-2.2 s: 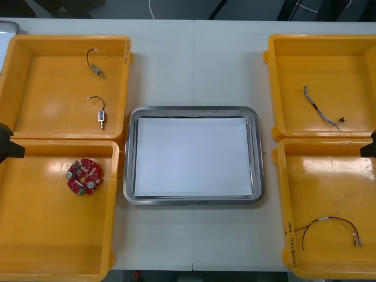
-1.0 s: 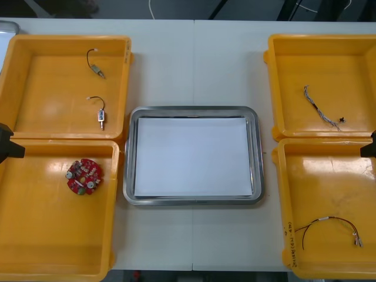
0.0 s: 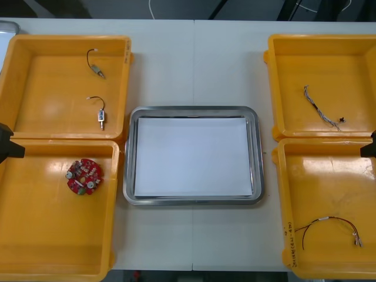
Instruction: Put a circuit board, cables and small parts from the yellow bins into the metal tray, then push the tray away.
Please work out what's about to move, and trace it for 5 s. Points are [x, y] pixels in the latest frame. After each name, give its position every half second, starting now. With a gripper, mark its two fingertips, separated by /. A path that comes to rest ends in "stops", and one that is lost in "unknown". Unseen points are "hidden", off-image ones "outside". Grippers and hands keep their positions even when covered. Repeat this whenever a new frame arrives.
robot's left gripper: [22, 154]/outside [22, 154]/outside [22, 154]/outside [22, 154]/outside [22, 154]/outside [22, 159]/outside [26, 167]/[5, 164] [50, 165]/[32, 162] [64, 167]/[46, 163] [74, 172]/[57, 169] [77, 179]/[61, 175]
robot's right gripper: [361, 154]/outside [361, 154]/outside [361, 154]/outside [361, 154]/outside [361, 154]/outside [365, 152]/outside [364, 159]/outside [350, 171]/[370, 180] [343, 192]/[363, 205] [325, 199]/[341, 217] [319, 213]/[335, 231]

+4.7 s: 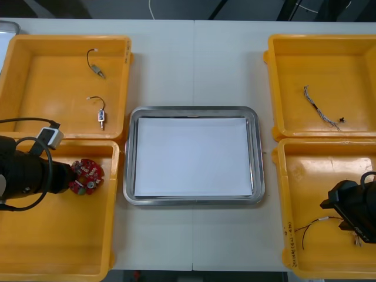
red round circuit board: [85, 177] [85, 177] [85, 176] [85, 174] [78, 171] [65, 168] [64, 160] [92, 151] [139, 154] [149, 160] [159, 167]
multicoloured wire harness: [329, 226] [329, 226] [329, 226] [329, 226] [329, 225] [328, 225] [328, 224] [337, 225] [362, 224] hidden hidden
robot's left gripper: [75, 176]/[58, 172] [77, 179]/[60, 175] [78, 176]/[61, 172] [76, 175]/[69, 173] [74, 177]/[69, 176] [55, 171]/[49, 169] [50, 161]/[44, 159] [79, 150]/[74, 147] [127, 152]/[122, 149] [155, 159]/[151, 156] [157, 165]/[153, 162]
robot's right gripper: [323, 207]/[339, 225] [318, 210]/[333, 228] [309, 207]/[322, 225] [304, 211]/[316, 229] [306, 211]/[318, 228] [307, 210]/[317, 227] [312, 219]/[313, 219] [325, 221]/[326, 221] [355, 223]/[356, 223] outside outside

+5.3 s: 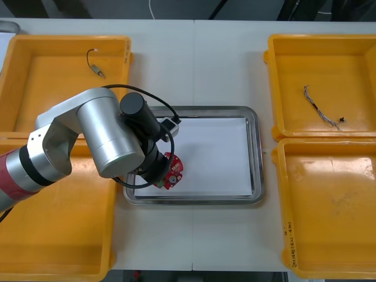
multicoloured wire harness: hidden [373, 124] [366, 133] [359, 145] [327, 149] [294, 153] [271, 158] [260, 164] [250, 171] [238, 175] [228, 176]
robot's left gripper: [157, 168]/[153, 165] [162, 174]/[148, 163] [158, 167]/[142, 156] [131, 143]/[113, 133] [113, 109]/[93, 105] [94, 100]/[72, 99] [91, 99]/[71, 100] [97, 100]/[79, 102] [106, 108]/[88, 111] [108, 115]/[91, 118] [111, 118]/[95, 121]
robot's right gripper: outside outside [374, 159]/[375, 159] [372, 160]/[372, 160] [354, 155]/[355, 155] [310, 153]/[310, 152] [261, 161]/[261, 160] [249, 160]/[249, 160] [239, 167]/[239, 167] [232, 171]/[232, 170] [224, 169]/[224, 169]

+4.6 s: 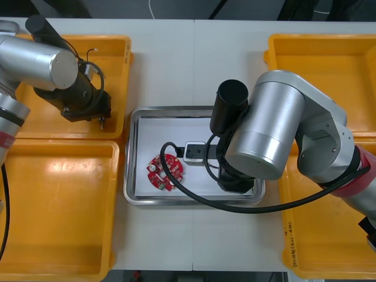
multicoloured wire harness: [235, 175] [226, 176] [223, 177] [222, 176] [220, 177] stops
small silver solenoid with wire: [100, 114] [100, 114] [102, 114] [103, 113] [99, 108] [92, 102] [87, 97] [100, 100] [125, 114] [145, 127] [152, 133]
robot's left gripper: [109, 116]/[92, 119] [112, 117]/[95, 120] [109, 117]/[103, 118] [109, 117]/[104, 118] [103, 112]/[98, 114] [94, 103]/[88, 104] [89, 99]/[83, 100] [102, 98]/[95, 98] [132, 119]/[125, 120] [151, 129]/[145, 129] [160, 137]/[154, 137]
robot's right gripper: [229, 170]/[229, 170] [224, 171]/[224, 171] [221, 174]/[221, 173] [220, 171]/[220, 170] [220, 180]/[222, 162] [225, 182]/[227, 162] [228, 155]/[233, 135] [248, 117]/[258, 98] [295, 88]/[309, 71] [354, 70]/[375, 59] outside

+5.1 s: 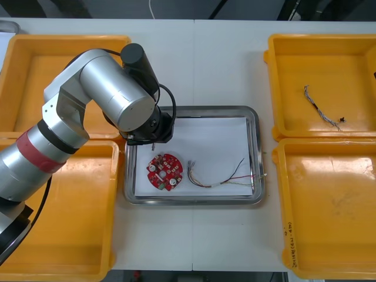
robot's left gripper: [160, 138]/[154, 138] [160, 138]/[154, 138] [166, 139]/[149, 139] [161, 127]/[142, 128] [137, 105]/[118, 109] [108, 87]/[88, 94] [95, 79]/[78, 88] [96, 69]/[80, 78] [91, 63]/[77, 73] [98, 60]/[84, 69] [108, 65]/[93, 73]
robot's right gripper: outside [372, 93]/outside [358, 104]/outside [347, 94]/[365, 87] [331, 97]/[348, 91] [322, 104]/[338, 99] [317, 108]/[333, 103] [314, 111]/[330, 107] [310, 115]/[326, 111] [309, 113]/[324, 108] [316, 113]/[317, 113]

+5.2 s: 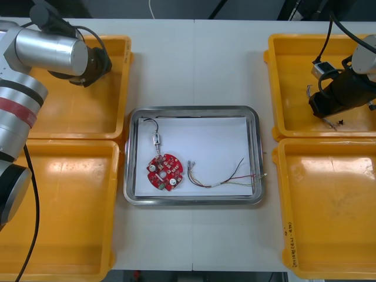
grey twisted cable: [321, 112] [326, 107] [334, 99] [335, 79] [312, 73] [274, 96] [249, 117] [233, 129] [209, 132] [211, 136] [214, 141]
small grey solenoid with wire: hidden hidden hidden [102, 68] [97, 64] [94, 61] [96, 69] [100, 81] [103, 88] stops
robot's left gripper: [108, 68]/[94, 76] [109, 65]/[95, 72] [104, 69]/[101, 71] [108, 71]/[104, 73] [101, 68]/[97, 70] [98, 60]/[93, 62] [102, 72]/[96, 74] [104, 82]/[99, 84] [108, 89]/[102, 90] stops
robot's right gripper: [316, 114]/[316, 113] [318, 113]/[319, 113] [332, 105]/[332, 105] [332, 75]/[333, 75] [314, 78]/[314, 77] [267, 100]/[267, 100] [245, 125]/[245, 125] [237, 130]/[237, 129] [214, 132]/[214, 132] [216, 136]/[217, 135] [218, 141]/[218, 128]

